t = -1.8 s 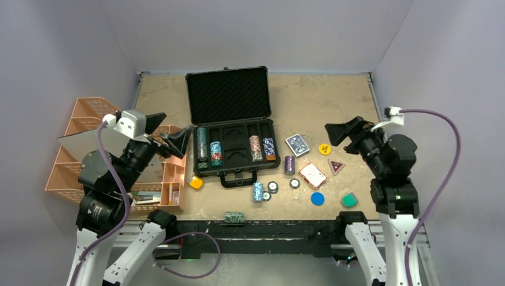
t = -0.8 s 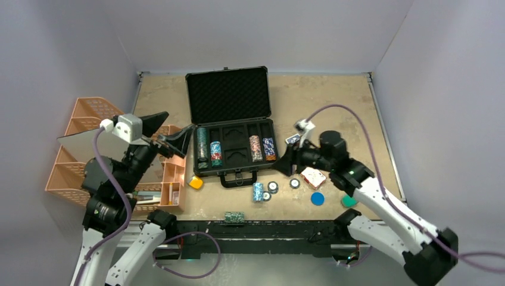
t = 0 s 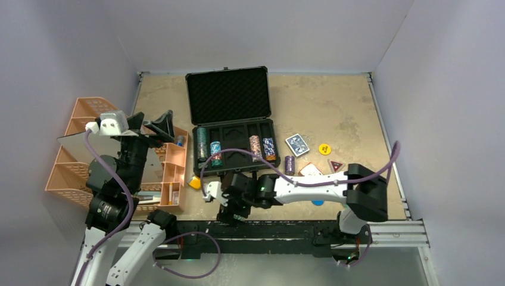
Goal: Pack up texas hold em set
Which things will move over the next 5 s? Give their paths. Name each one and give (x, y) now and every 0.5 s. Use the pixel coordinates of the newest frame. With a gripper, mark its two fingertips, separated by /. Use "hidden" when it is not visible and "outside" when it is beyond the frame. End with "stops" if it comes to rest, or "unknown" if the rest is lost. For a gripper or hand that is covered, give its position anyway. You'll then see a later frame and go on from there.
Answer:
green poker chip stack: hidden hidden hidden (237, 133) (249, 119) (252, 125) (253, 128) stops
robot's left gripper: (143, 110)/(170, 109) (139, 113)/(165, 109) (142, 111)/(169, 108) (158, 108)/(184, 107) (162, 110)/(187, 110) (158, 111)/(183, 110) (154, 112)/(179, 110) (152, 112)/(177, 109) (151, 112)/(176, 109) (151, 112)/(176, 109) (158, 111)/(183, 110)
robot's right gripper: (232, 224)/(235, 203) (235, 221)/(235, 211) (228, 203)/(230, 194) (230, 137)/(237, 134) (245, 119)/(253, 120) (248, 127)/(256, 127) (249, 129)/(257, 129) (249, 130)/(258, 129) (250, 130)/(257, 129) (252, 125)/(264, 124) (287, 142)/(306, 142)

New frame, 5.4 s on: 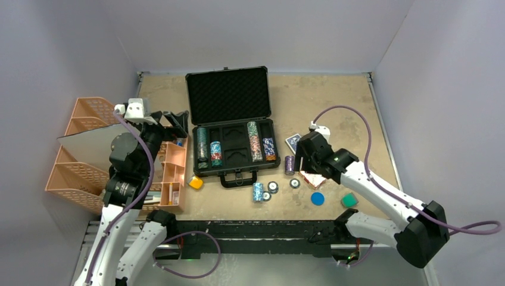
purple poker chip stack: (290, 165) (290, 165) hidden hidden (264, 122) (265, 126) stops
robot's right gripper: (296, 165)/(314, 167) (286, 166)/(297, 168) (287, 167)/(295, 169) (283, 150)/(291, 151) (260, 125)/(269, 126) (263, 129)/(271, 129) (262, 131)/(271, 131) (263, 130)/(270, 130) (265, 127)/(268, 127) (269, 132)/(283, 133) (256, 181)/(271, 179)

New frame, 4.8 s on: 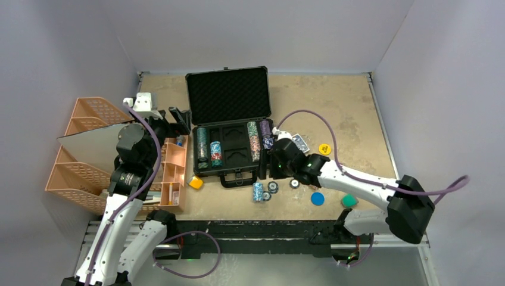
light blue poker chip stack: (258, 192) (258, 192) (257, 191) (247, 177) (215, 140) (213, 132) (213, 130) (214, 127) (214, 131) (215, 135) (215, 135)
robot's right gripper: (257, 173)/(274, 171) (256, 187)/(270, 186) (253, 192)/(261, 191) (247, 181)/(254, 180) (213, 139)/(221, 139) (211, 132)/(218, 132) (211, 130)/(218, 130) (212, 126)/(220, 126) (213, 130)/(220, 130) (207, 127)/(219, 128) (205, 126)/(218, 125)

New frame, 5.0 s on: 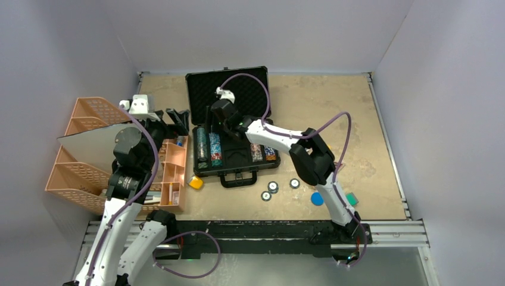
robot's left gripper: (163, 110)/(187, 110) (164, 110)/(188, 110) (164, 110)/(188, 110) (186, 110)/(207, 116) (199, 120)/(218, 129) (190, 124)/(210, 132) (185, 124)/(207, 132) stops
robot's right gripper: (206, 127)/(218, 126) (209, 131)/(217, 131) (204, 131)/(221, 131) (237, 128)/(251, 127) (273, 166)/(287, 164) (268, 183)/(283, 182) (267, 183)/(277, 182) (268, 185)/(278, 184) (266, 190)/(279, 188) (259, 178)/(273, 175) (261, 193)/(276, 192)

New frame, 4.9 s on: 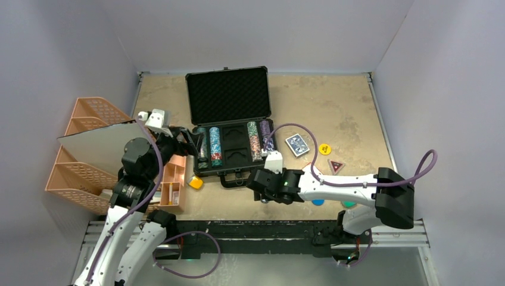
green-rimmed poker chip: (265, 198) hidden hidden (264, 198) (264, 197) (270, 192) stops
robot's right gripper: (259, 191)/(275, 189) (263, 202)/(276, 201) (260, 198)/(272, 198) (260, 198)/(269, 197) (261, 199)/(269, 198) (264, 189)/(274, 188) (269, 187)/(279, 186) (268, 189)/(279, 188) (275, 182)/(290, 182) (288, 182)/(304, 184) (291, 180)/(299, 182)

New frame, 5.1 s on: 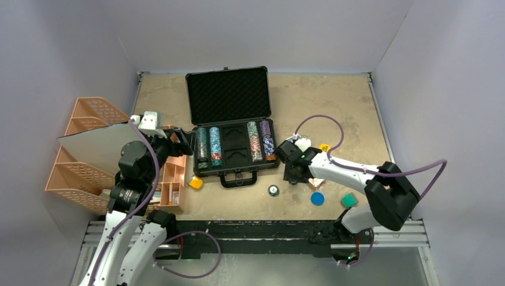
black-rimmed poker chip: (294, 180) (272, 186) (273, 188) (274, 189) stops
robot's left gripper: (173, 129)/(196, 131) (173, 129)/(196, 131) (173, 129)/(196, 131) (173, 129)/(196, 130) (172, 129)/(195, 130) (172, 129)/(194, 130) (171, 129)/(194, 130) (171, 129)/(194, 130) (171, 129)/(194, 130) (171, 129)/(193, 130) (191, 133)/(207, 136)
robot's right gripper: (290, 178)/(298, 179) (268, 183)/(276, 182) (269, 185)/(277, 184) (267, 187)/(281, 184) (266, 186)/(279, 184) (270, 187)/(279, 186) (268, 188)/(282, 186) (268, 191)/(280, 188) (268, 192)/(279, 189) (269, 192)/(278, 189) (269, 179)/(278, 178)

